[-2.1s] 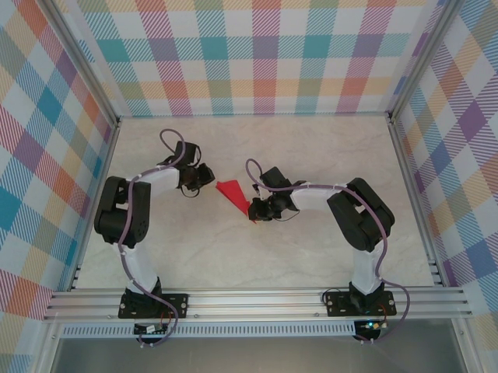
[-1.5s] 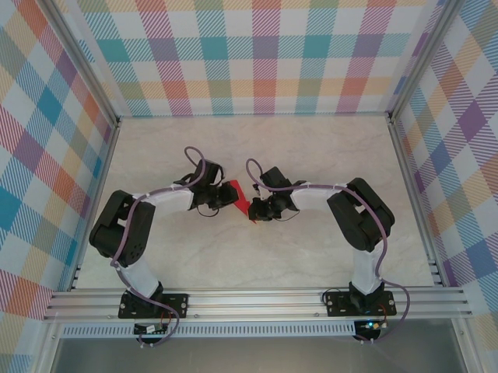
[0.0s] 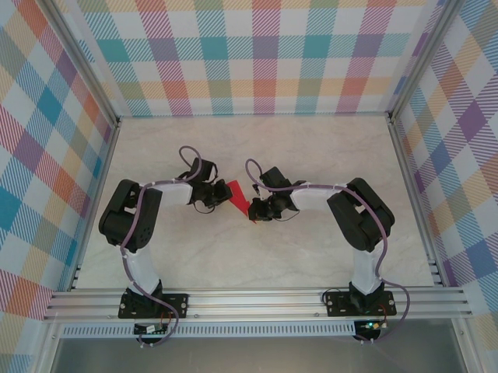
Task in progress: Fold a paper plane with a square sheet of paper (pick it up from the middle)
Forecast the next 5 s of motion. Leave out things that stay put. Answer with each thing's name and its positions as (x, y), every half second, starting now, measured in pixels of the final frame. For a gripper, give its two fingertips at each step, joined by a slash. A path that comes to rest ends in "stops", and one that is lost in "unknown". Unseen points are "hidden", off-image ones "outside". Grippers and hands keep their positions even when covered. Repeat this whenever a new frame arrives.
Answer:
red paper plane: (237, 197) (237, 197) (237, 198) (239, 198) (240, 199) (241, 199) (241, 198) (246, 191) (263, 189) (263, 197) (264, 205)
robot's left gripper: (228, 197)/(230, 195) (223, 191)/(225, 190) (205, 184)/(208, 182) (210, 188)/(221, 184) (231, 193)/(248, 191) (230, 196)/(242, 195) (232, 196)/(235, 195) (237, 182)/(237, 182) (255, 184)/(255, 184) (258, 202)/(258, 202) (256, 203)/(256, 203)
robot's right gripper: (251, 218)/(253, 218) (251, 218)/(252, 218) (249, 217)/(255, 217) (256, 196)/(271, 197) (279, 203)/(302, 206) (281, 204)/(305, 208) (281, 205)/(305, 209) (284, 200)/(308, 205) (289, 194)/(310, 201) (272, 206)/(283, 208) (262, 209)/(269, 210)

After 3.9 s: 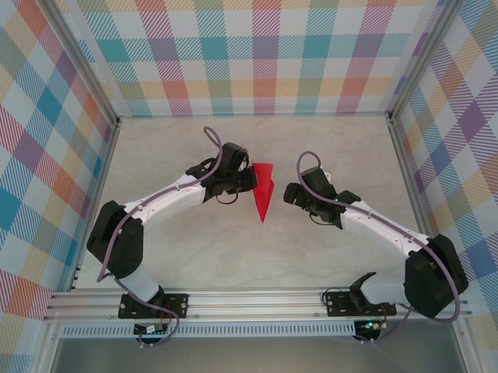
red paper plane: (263, 187) (263, 195) (264, 203) (264, 211) (265, 211) (264, 211) (262, 209) (262, 208) (263, 208) (265, 200) (266, 189)
robot's left gripper: (253, 180)/(253, 180) (259, 199)/(259, 199) (256, 203)/(256, 203) (256, 203)/(256, 203) (256, 203)/(256, 203) (257, 203)/(257, 203) (249, 206)/(253, 204) (229, 200)/(236, 196) (226, 202)/(234, 198) (224, 203)/(233, 198) (205, 198)/(222, 190)
robot's right gripper: (290, 193)/(313, 201) (275, 202)/(286, 205) (262, 208)/(270, 209) (260, 213)/(269, 214) (258, 216)/(271, 217) (256, 217)/(270, 217) (263, 214)/(268, 214) (263, 216)/(269, 216) (262, 218)/(269, 218) (262, 218)/(268, 218) (266, 205)/(267, 205)

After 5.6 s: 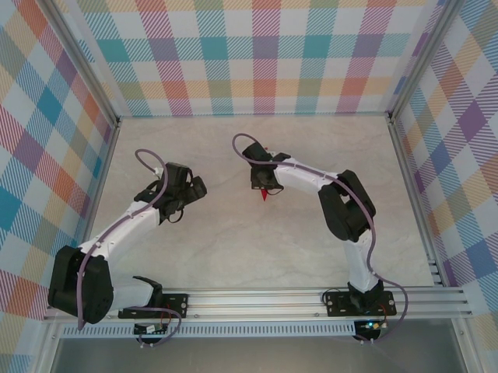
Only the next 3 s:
robot's left gripper: (172, 198)/(197, 187) (171, 200)/(196, 189) (168, 199)/(194, 187) (157, 180)/(185, 170) (143, 194)/(170, 186) (151, 188)/(177, 183) (157, 187)/(182, 183)
robot's right gripper: (263, 182)/(264, 182) (260, 182)/(263, 182) (254, 167)/(267, 168) (302, 157)/(331, 162) (345, 182)/(372, 191) (333, 177)/(360, 179) (331, 178)/(357, 180)

